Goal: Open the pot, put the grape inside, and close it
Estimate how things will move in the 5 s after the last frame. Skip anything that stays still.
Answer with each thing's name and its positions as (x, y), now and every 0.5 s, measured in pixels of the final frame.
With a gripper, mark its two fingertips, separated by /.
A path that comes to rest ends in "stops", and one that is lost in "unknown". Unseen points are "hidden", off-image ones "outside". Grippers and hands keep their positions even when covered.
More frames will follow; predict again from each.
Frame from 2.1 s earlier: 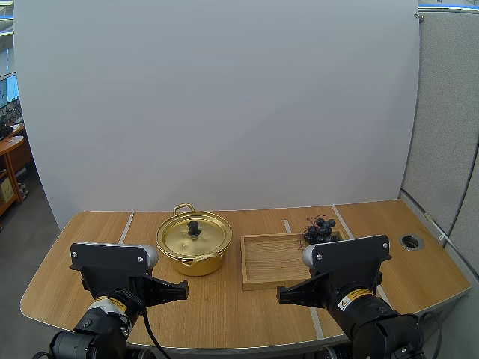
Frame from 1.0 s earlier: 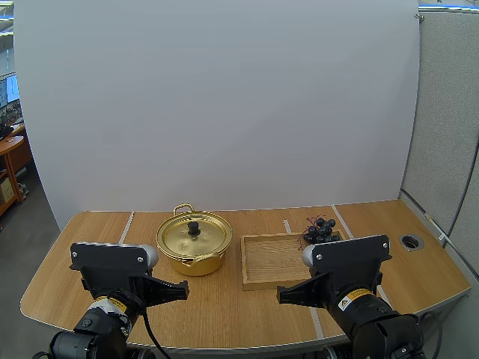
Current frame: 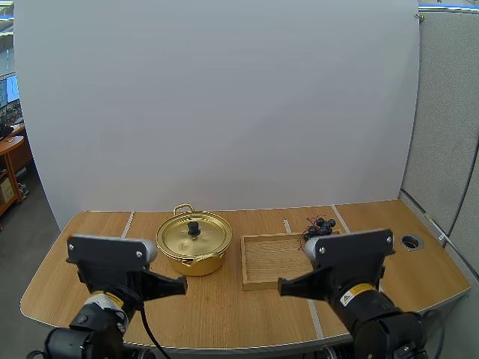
robot's left gripper: (152, 245)/(152, 245) (129, 174)/(129, 174) (88, 118)/(88, 118) (69, 107)/(69, 107) (115, 129)/(115, 129) (147, 154)/(147, 154) (155, 177)/(163, 180) (142, 171)/(177, 185) (153, 174)/(183, 194) (170, 179)/(194, 196) (195, 192)/(216, 208)
robot's right gripper: (334, 252)/(334, 252) (352, 179)/(352, 179) (383, 111)/(383, 111) (391, 118)/(391, 118) (374, 140)/(374, 140) (348, 176)/(348, 176) (337, 196)/(337, 196) (315, 196)/(359, 195) stops

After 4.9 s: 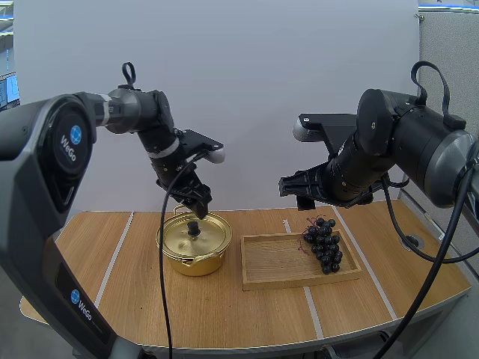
gold pot lid with black knob: (194, 235) (194, 235) (194, 235) (193, 234) (192, 234) (188, 185) (171, 87) (162, 44) (153, 0) stops
robot's left gripper: (194, 189)/(216, 205) (196, 202)/(216, 217) (197, 210)/(217, 225) (201, 211)/(212, 219) (202, 211)/(210, 217) (198, 149)/(206, 156) (181, 61)/(192, 69) outside outside stops
robot's right gripper: (315, 196)/(359, 195) (315, 196)/(359, 195) (315, 196)/(359, 195) (315, 196)/(359, 195) (315, 196)/(359, 195) (315, 196)/(359, 195) (315, 196)/(359, 195) (317, 196)/(361, 195) (337, 205)/(379, 205) (337, 208)/(373, 207) (332, 226)/(365, 224)

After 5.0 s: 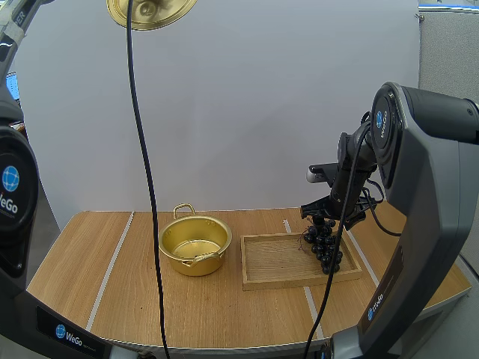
bunch of dark grapes: (323, 244) (323, 244) (323, 244) (323, 245) (322, 245) (323, 233) (327, 202) (268, 183) (217, 191) (203, 203) (196, 215)
robot's right gripper: (332, 226)/(365, 224) (329, 241)/(360, 240) (327, 245)/(358, 244) (325, 247)/(357, 247) (330, 247)/(350, 247) (334, 237)/(353, 236) (331, 181)/(350, 181) (263, 163)/(281, 159) (214, 173)/(231, 168) (191, 186)/(207, 181) (194, 200)/(208, 194)

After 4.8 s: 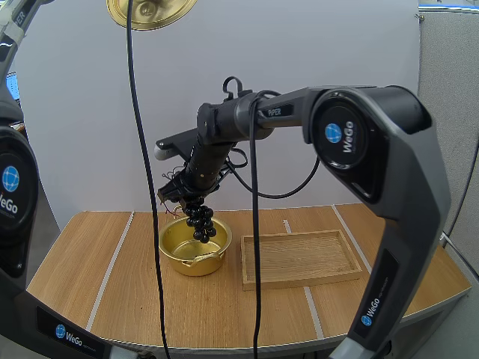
bunch of dark grapes: (195, 209) (197, 225) (196, 236) (194, 238) stops
robot's right gripper: (193, 195)/(208, 189) (196, 216)/(210, 209) (199, 233)/(213, 227) (196, 235)/(209, 230) (191, 246)/(218, 235) (189, 234)/(217, 223) (184, 188)/(215, 178) (200, 164)/(234, 151) (224, 158)/(261, 142) (255, 164)/(297, 145) (284, 164)/(330, 141)

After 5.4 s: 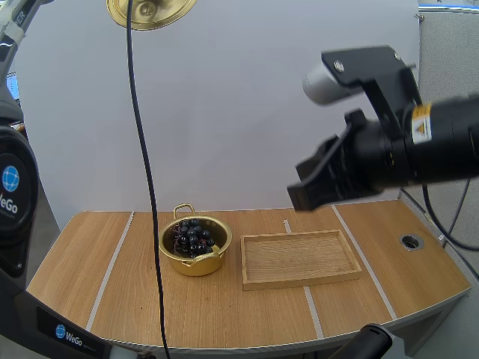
gold pot lid with black knob: (152, 0) (152, 0) (152, 0) (152, 0) (152, 0) (152, 9) (153, 18) (164, 70) (179, 144) (182, 182) (190, 204)
robot's left gripper: outside outside outside outside outside outside outside (171, 33)/(184, 42) (190, 119)/(199, 127) (194, 157)/(203, 164) (202, 182)/(210, 188)
robot's right gripper: (321, 172)/(327, 169) (313, 214)/(314, 214) (301, 231)/(301, 231) (293, 213)/(293, 213) (290, 210)/(290, 210) (287, 201)/(287, 201) stops

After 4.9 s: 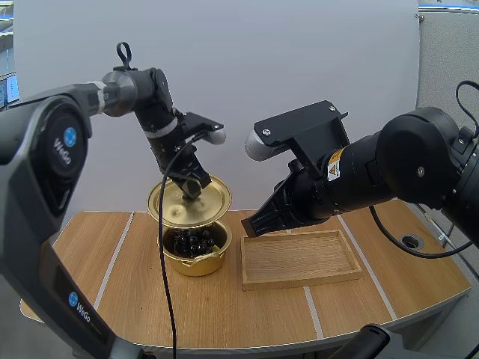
gold pot lid with black knob: (189, 201) (192, 218) (193, 228) (193, 229) (192, 234) stops
robot's left gripper: (202, 178)/(209, 184) (204, 195)/(211, 200) (205, 205)/(212, 210) (205, 205)/(212, 210) (204, 212)/(211, 217) (205, 215)/(213, 220) (202, 215)/(220, 227) (201, 207)/(221, 221) (195, 165)/(218, 183) (179, 125)/(210, 146) (167, 100)/(196, 118)

